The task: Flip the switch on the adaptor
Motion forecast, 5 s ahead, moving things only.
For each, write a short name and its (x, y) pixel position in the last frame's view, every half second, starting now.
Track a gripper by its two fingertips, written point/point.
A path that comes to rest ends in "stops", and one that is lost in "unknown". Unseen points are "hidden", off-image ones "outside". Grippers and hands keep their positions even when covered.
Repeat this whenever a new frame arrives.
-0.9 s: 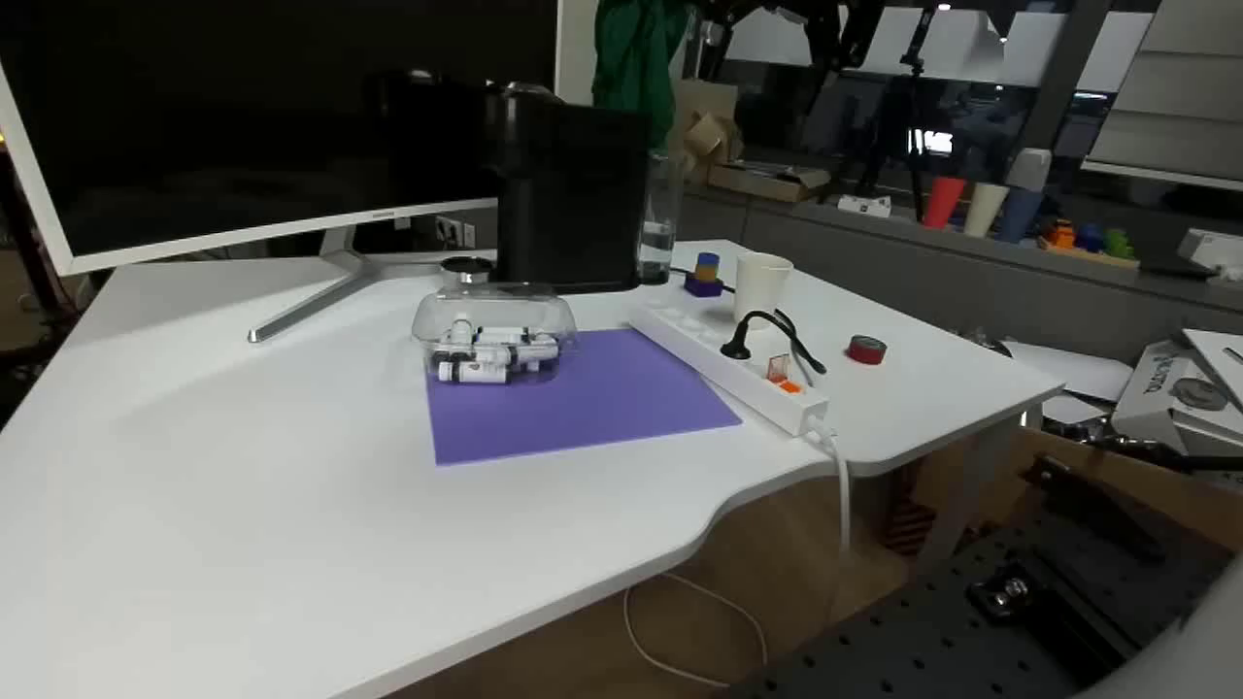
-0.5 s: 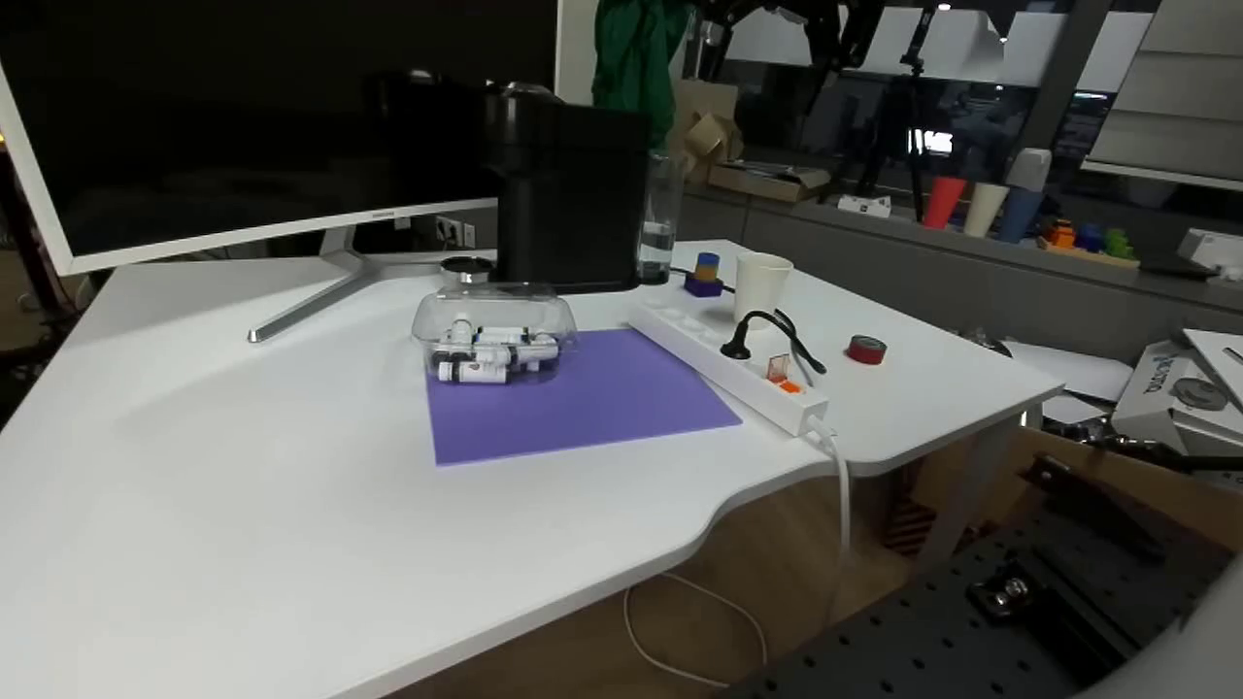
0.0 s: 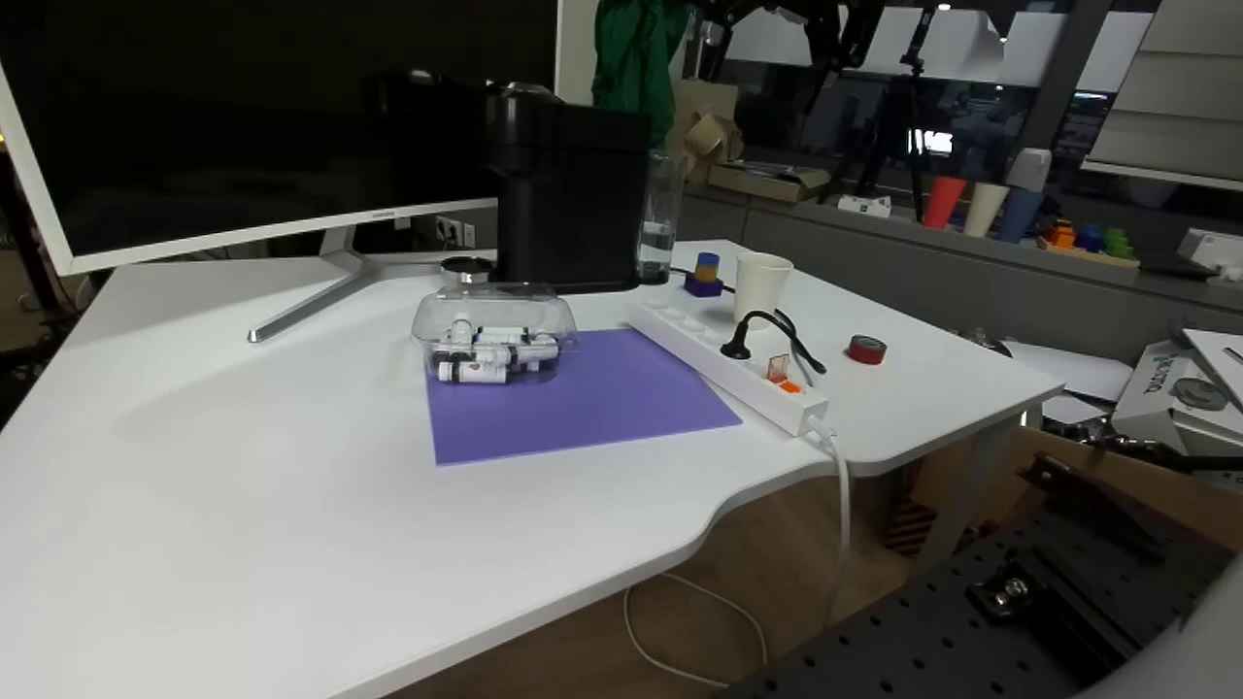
black robot gripper: (717, 39)/(833, 68) (737, 94)/(829, 117) (757, 149)/(824, 167) (777, 203)/(820, 214) (795, 252)/(817, 257) (803, 289)/(815, 291) (801, 320)/(813, 322) (799, 355)/(811, 357) (796, 374)/(808, 376) (793, 382)/(805, 383) (789, 383)/(801, 385)

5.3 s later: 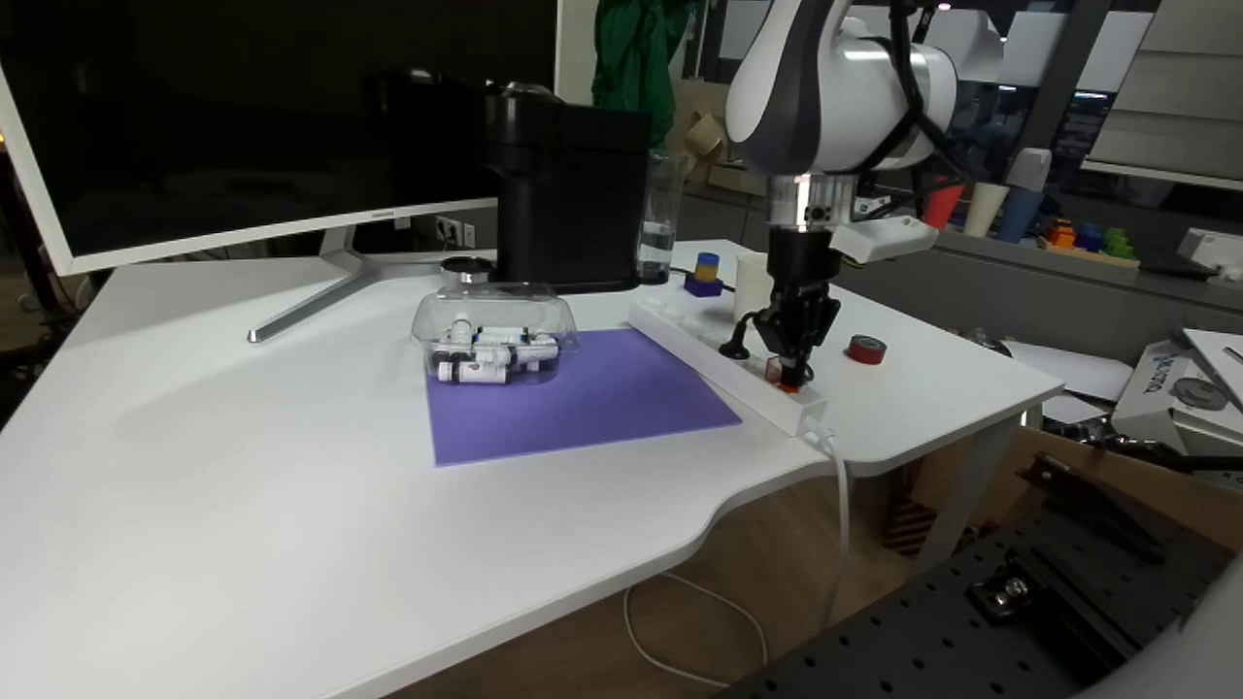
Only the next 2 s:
black robot gripper: (787, 384)/(798, 386) (785, 385)/(796, 387) (783, 386)/(795, 388) (774, 360)/(804, 352) (765, 328)/(814, 310)

